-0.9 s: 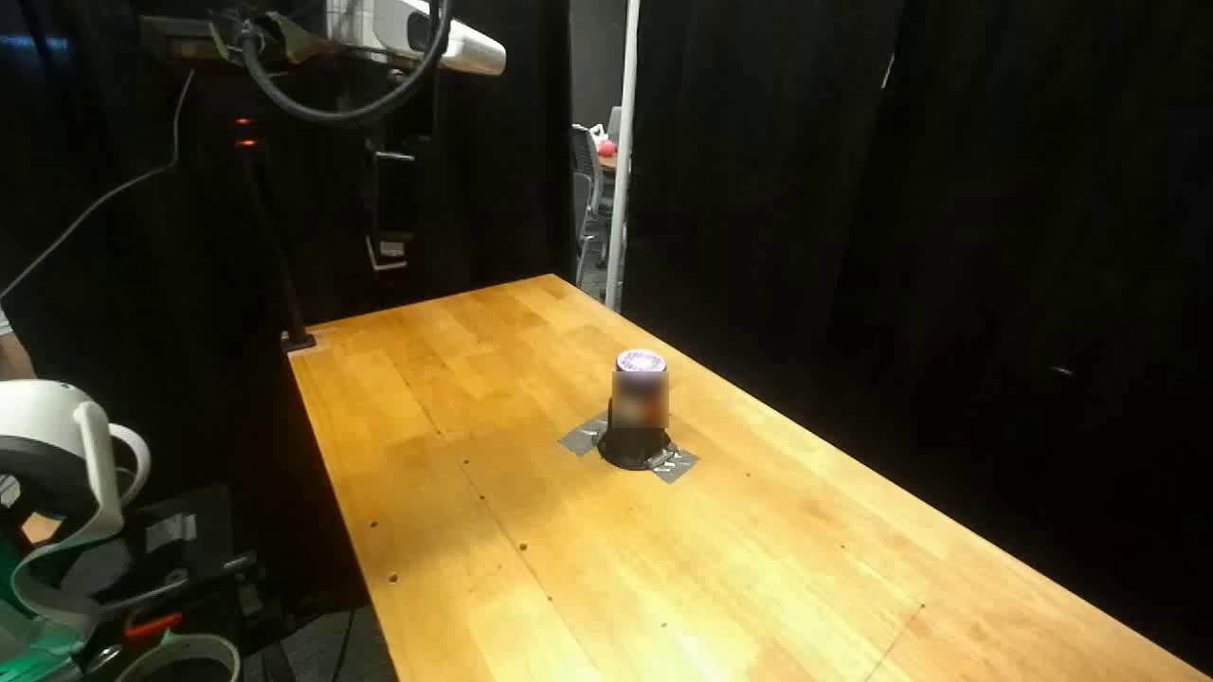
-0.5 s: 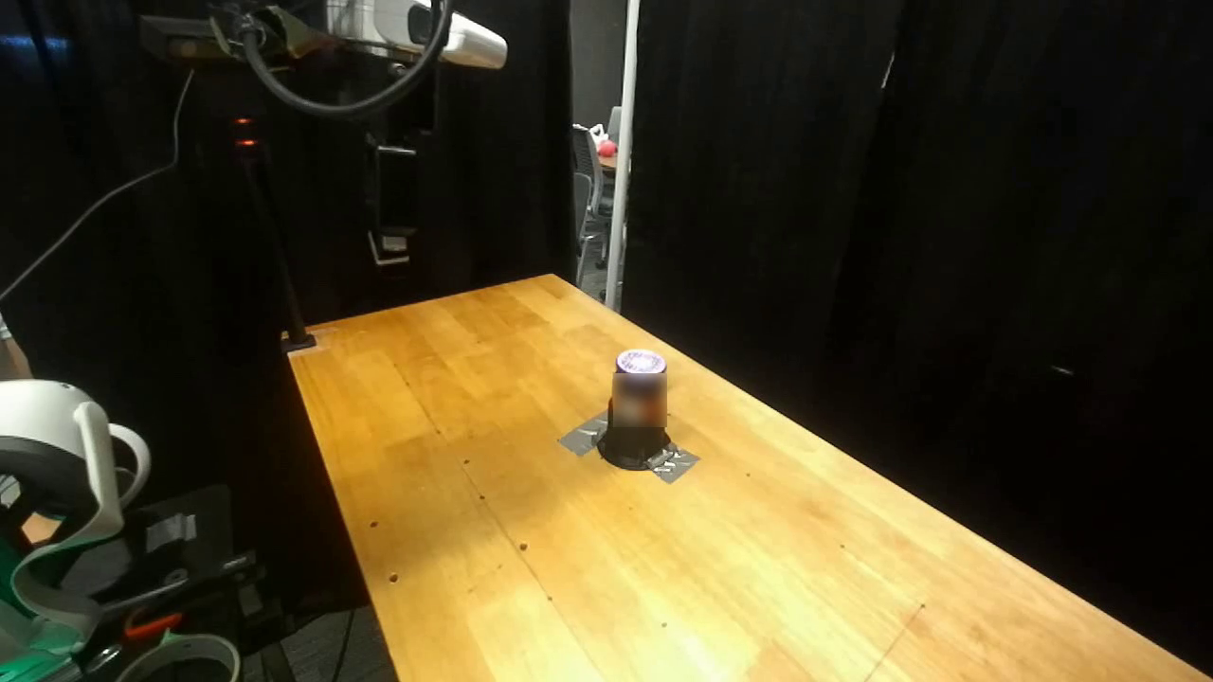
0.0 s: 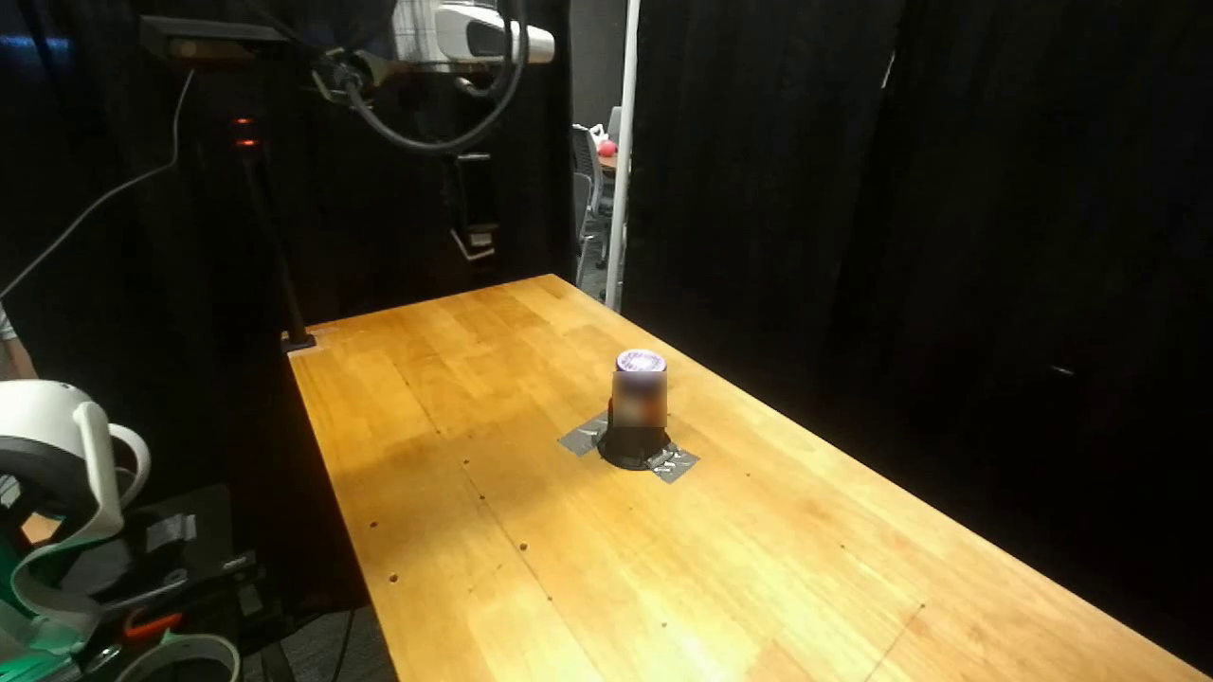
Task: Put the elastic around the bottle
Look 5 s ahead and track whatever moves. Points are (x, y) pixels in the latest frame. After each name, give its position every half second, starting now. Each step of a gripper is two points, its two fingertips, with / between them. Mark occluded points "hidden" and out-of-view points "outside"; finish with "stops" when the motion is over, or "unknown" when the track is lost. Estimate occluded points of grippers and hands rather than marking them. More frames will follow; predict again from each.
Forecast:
gripper: (485, 267)/(468, 242) (614, 308)/(589, 281) (674, 355)/(648, 325) (672, 375)/(650, 342) (663, 382)/(642, 347) (656, 389)/(637, 353) (655, 396)/(637, 358) (660, 404)/(643, 365) (666, 407)/(653, 366) (646, 402)/(634, 361) (620, 400)/(608, 358)

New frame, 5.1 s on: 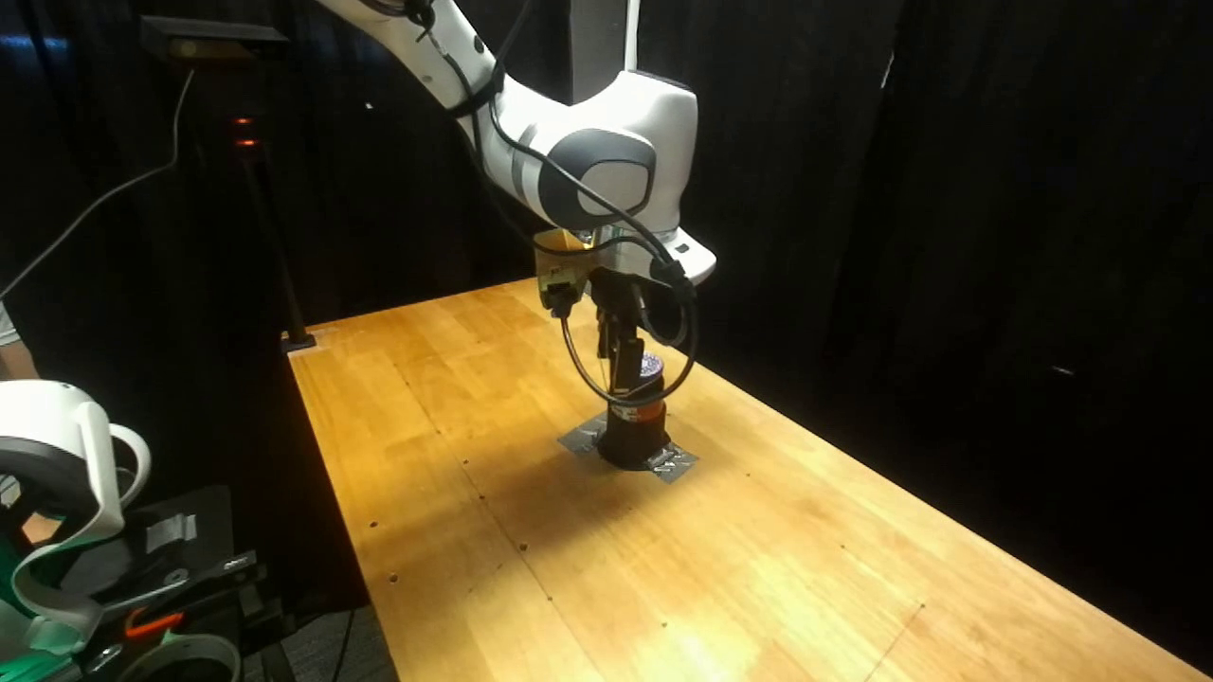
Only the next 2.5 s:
gripper: (616, 401)/(604, 359) (599, 410)/(589, 367) (592, 412)/(586, 387) (597, 403)/(596, 398) (625, 383)/(624, 377) (612, 369)/(611, 362)

